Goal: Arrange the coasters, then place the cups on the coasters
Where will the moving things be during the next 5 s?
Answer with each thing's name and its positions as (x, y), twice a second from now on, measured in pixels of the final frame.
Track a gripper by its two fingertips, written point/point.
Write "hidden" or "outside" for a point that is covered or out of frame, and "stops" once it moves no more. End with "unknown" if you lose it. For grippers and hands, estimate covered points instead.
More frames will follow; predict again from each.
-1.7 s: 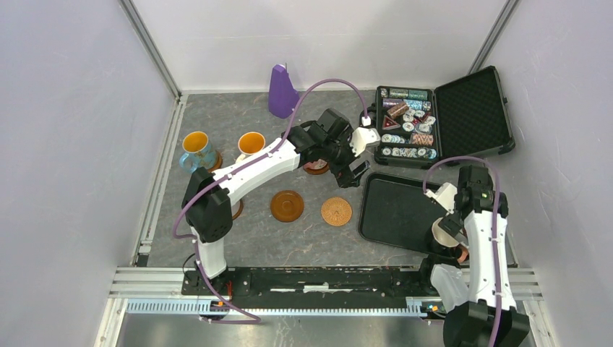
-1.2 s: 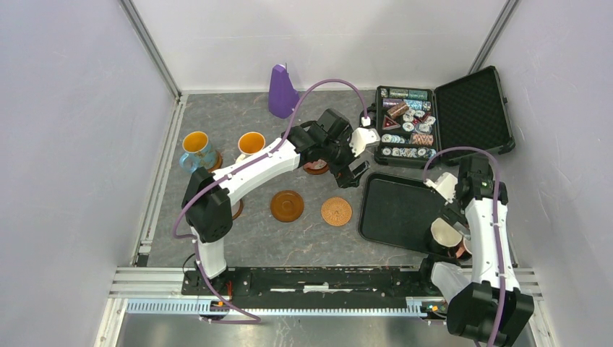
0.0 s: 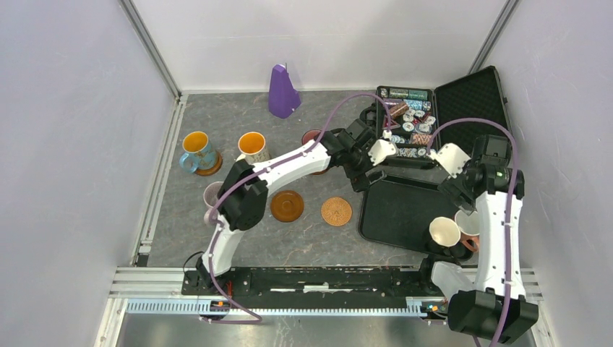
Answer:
black tray: (415, 214) (415, 214) (415, 214) (415, 214) (413, 211) (410, 203) stops
black mug with cream inside: (443, 236) (443, 236) (443, 236) (443, 236) (440, 232) (436, 222) stops
salmon mug with white inside: (466, 228) (466, 228) (466, 228) (466, 228) (464, 225) (460, 215) stops
robot's left gripper: (359, 167)/(368, 189) (367, 162)/(377, 184) (367, 166)/(375, 186) (364, 163)/(373, 183) (363, 157)/(372, 175) (357, 148)/(367, 164) (352, 148)/(365, 166) (354, 152)/(368, 172) (352, 158)/(366, 178) stops
robot's right gripper: (469, 204)/(493, 181) (469, 188)/(496, 179) (462, 197)/(484, 190) (457, 197)/(477, 189) (450, 192)/(472, 187) (446, 180)/(469, 179) (445, 177)/(468, 174) (454, 160)/(476, 149) (445, 188)/(459, 169) (442, 212)/(452, 195) (442, 226)/(452, 211)

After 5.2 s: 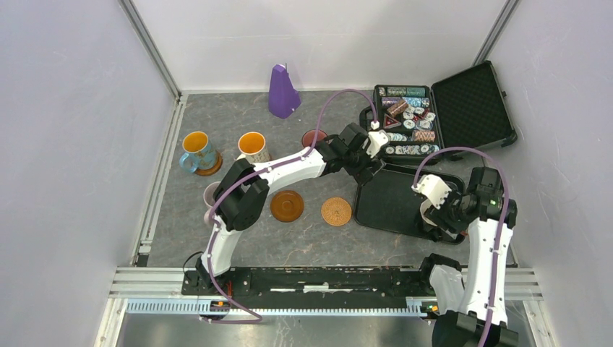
black mug with cream inside: (433, 219) (433, 218) (433, 217) (432, 216) (427, 208) (421, 200) (412, 191) (408, 188) (407, 186) (406, 185) hidden
robot's left gripper: (356, 160)/(371, 179) (354, 163)/(369, 182) (354, 162)/(370, 181) (352, 164)/(368, 183) (351, 166)/(367, 184) (351, 165)/(366, 184) (350, 165)/(366, 184) (349, 166)/(365, 184) (350, 164)/(366, 183) (359, 168)/(374, 187) (397, 195)/(415, 217)
robot's right gripper: (441, 226)/(452, 211) (441, 224)/(452, 210) (441, 229)/(450, 216) (439, 226)/(447, 215) (435, 219)/(443, 208) (428, 209)/(436, 200) (420, 199)/(427, 190) (416, 202)/(426, 189) (423, 205)/(432, 194) (424, 207)/(433, 197) (448, 169)/(463, 162)

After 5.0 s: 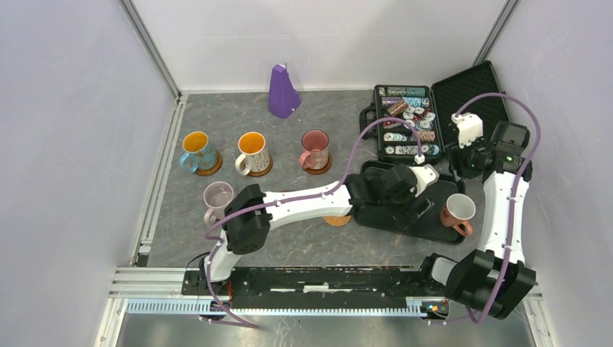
black mug with cream inside: hidden (406, 185) (406, 185) (407, 182) (396, 175) (356, 165) (298, 183) (286, 192) stops
robot's left gripper: (397, 194)/(415, 217) (386, 190)/(406, 207) (390, 189)/(406, 201) (392, 192)/(398, 196) (384, 191)/(387, 193) (337, 173)/(340, 176) (279, 194)/(282, 196) (274, 210)/(277, 212) stops

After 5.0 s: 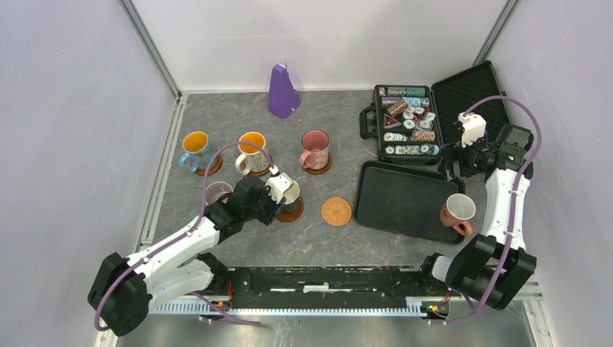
salmon mug with white inside: (458, 213) (458, 213) (458, 213) (458, 213) (456, 212) (445, 203) (433, 194) (413, 182) (403, 178) (401, 177) (398, 178)
robot's left gripper: (274, 204)/(280, 210) (267, 195)/(284, 213) (285, 168)/(299, 193) (296, 168)/(309, 193) (303, 166)/(315, 191) (304, 163)/(317, 188) (305, 160)/(319, 185) (306, 159)/(321, 182) (307, 159)/(322, 181) (309, 157)/(324, 179) (312, 157)/(329, 178)
robot's right gripper: (439, 168)/(463, 158) (439, 169)/(463, 159) (451, 168)/(474, 154) (462, 222)/(482, 204) (460, 242)/(476, 228) (460, 231)/(467, 226) (447, 214)/(450, 212) (421, 198)/(424, 196) (413, 194)/(419, 191) (407, 201)/(419, 192) (390, 206)/(400, 195)

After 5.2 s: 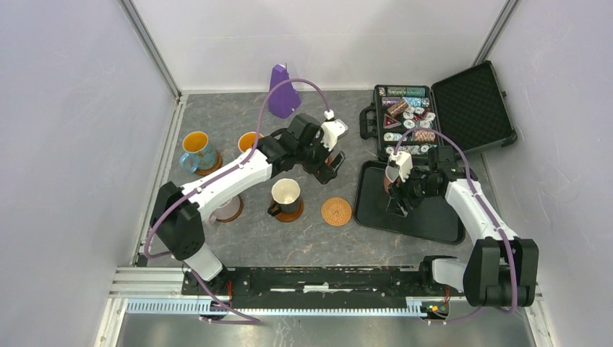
salmon mug with white inside: (397, 178) (397, 178) (398, 178) hidden (397, 177) (395, 175) (377, 175) (346, 176) (335, 190) (335, 196) (336, 200)
robot's left gripper: (318, 157)/(336, 176) (350, 167)/(370, 185) (373, 180)/(396, 196) (377, 183)/(399, 199) (376, 185)/(392, 196) (377, 185)/(384, 190) (369, 191)/(372, 193) (332, 194)/(335, 196) (321, 206)/(324, 208) (322, 212)/(325, 214) (322, 215)/(325, 217)
robot's right gripper: (387, 210)/(398, 196) (420, 194)/(436, 182) (437, 180)/(460, 175) (447, 186)/(472, 182) (451, 192)/(475, 188) (453, 193)/(477, 189) (451, 195)/(475, 191) (448, 198)/(471, 194) (448, 200)/(470, 195) (445, 207)/(467, 202) (444, 208)/(466, 204)

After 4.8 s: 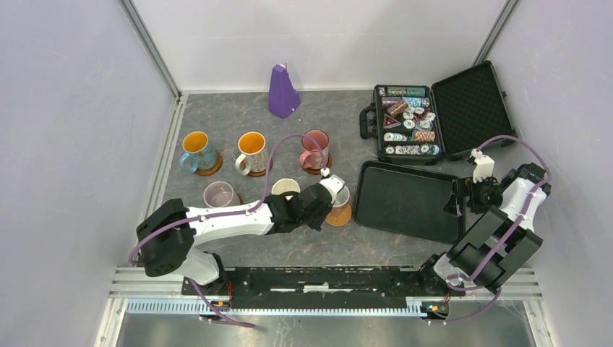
black tray: (410, 201) (410, 201) (410, 201) (410, 201) (410, 201) (410, 201) (410, 201) (410, 201) (411, 201) (416, 202) (424, 203)
robot's left gripper: (322, 214)/(325, 216) (323, 216)/(326, 218) (322, 210)/(336, 220) (319, 208)/(334, 219) (311, 209)/(318, 215) (315, 211)/(317, 213) (316, 211)/(321, 215) (316, 209)/(326, 219) (302, 192)/(319, 207) (300, 159)/(320, 172) (291, 146)/(314, 158)
robot's right gripper: (444, 208)/(467, 204) (444, 208)/(466, 204) (444, 208)/(466, 204) (444, 209)/(466, 204) (444, 209)/(465, 204) (443, 208)/(465, 203) (443, 209)/(464, 204) (443, 209)/(464, 204) (438, 209)/(458, 202) (441, 204)/(462, 201) (453, 188)/(477, 184)

